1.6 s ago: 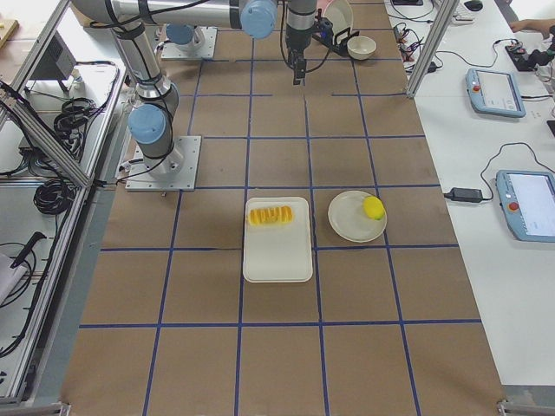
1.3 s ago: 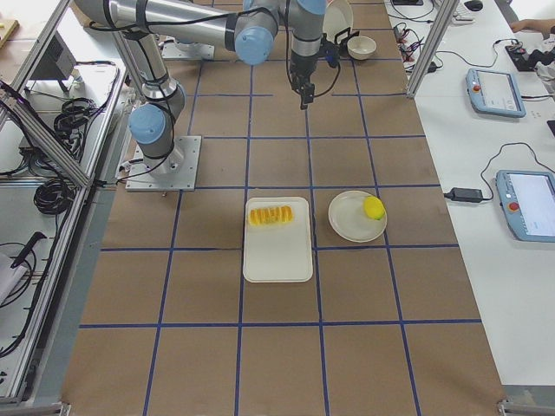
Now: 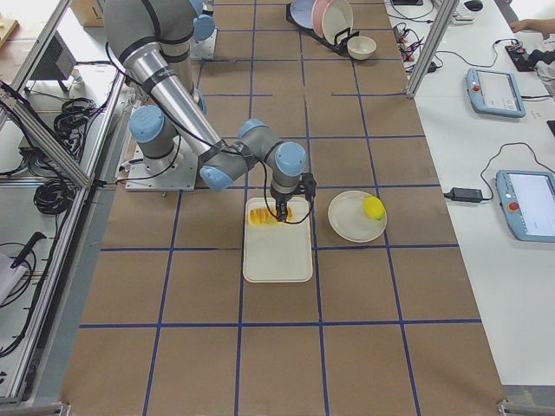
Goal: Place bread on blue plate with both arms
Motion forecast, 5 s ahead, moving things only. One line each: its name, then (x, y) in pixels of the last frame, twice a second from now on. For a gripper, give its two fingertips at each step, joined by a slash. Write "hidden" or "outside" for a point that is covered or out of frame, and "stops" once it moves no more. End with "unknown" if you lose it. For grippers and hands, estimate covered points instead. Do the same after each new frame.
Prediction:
yellow ridged bread: (271, 215) (271, 215) (271, 215) (277, 207) (287, 195) (293, 157) (292, 101) (287, 91) (283, 81) stops
blue plate: (304, 12) (304, 12) (304, 12) (306, 9) (308, 4) (309, 1) hidden hidden (285, 42) (286, 48) (287, 64)
robot's left gripper: outside outside/(319, 5) (322, 7)/(321, 10) (323, 6)/(323, 6) outside outside outside outside (286, 19)/(286, 19) (287, 34)/(288, 34) (292, 38)/(294, 41)
robot's right gripper: (278, 196)/(280, 218) (272, 200)/(273, 222) (271, 202)/(272, 224) (271, 212)/(272, 219) (284, 205)/(284, 208) (297, 152)/(298, 155) (292, 93)/(293, 95) (288, 81)/(289, 83) (283, 78)/(283, 81) stops

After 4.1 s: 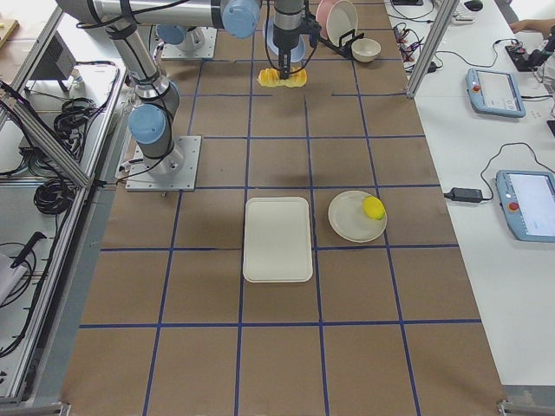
yellow ridged bread: (282, 78) (282, 78) (284, 79) (291, 76) (292, 75) (291, 75) (290, 77) (290, 82) (290, 88) stops
blue plate: (285, 42) (287, 50) (287, 71) (287, 84) stops
robot's left gripper: (286, 25)/(286, 25) (289, 36)/(289, 36) (292, 37)/(295, 41) (304, 13)/(304, 20) outside outside outside outside outside outside outside
robot's right gripper: (283, 78)/(283, 81) (283, 78)/(283, 81) (282, 80)/(283, 83) (291, 77)/(292, 79) (289, 68)/(290, 70) (291, 73)/(291, 75) (289, 77)/(289, 80) (291, 68)/(292, 81) (311, 63)/(314, 78) (307, 74)/(310, 91) (282, 69)/(285, 86)

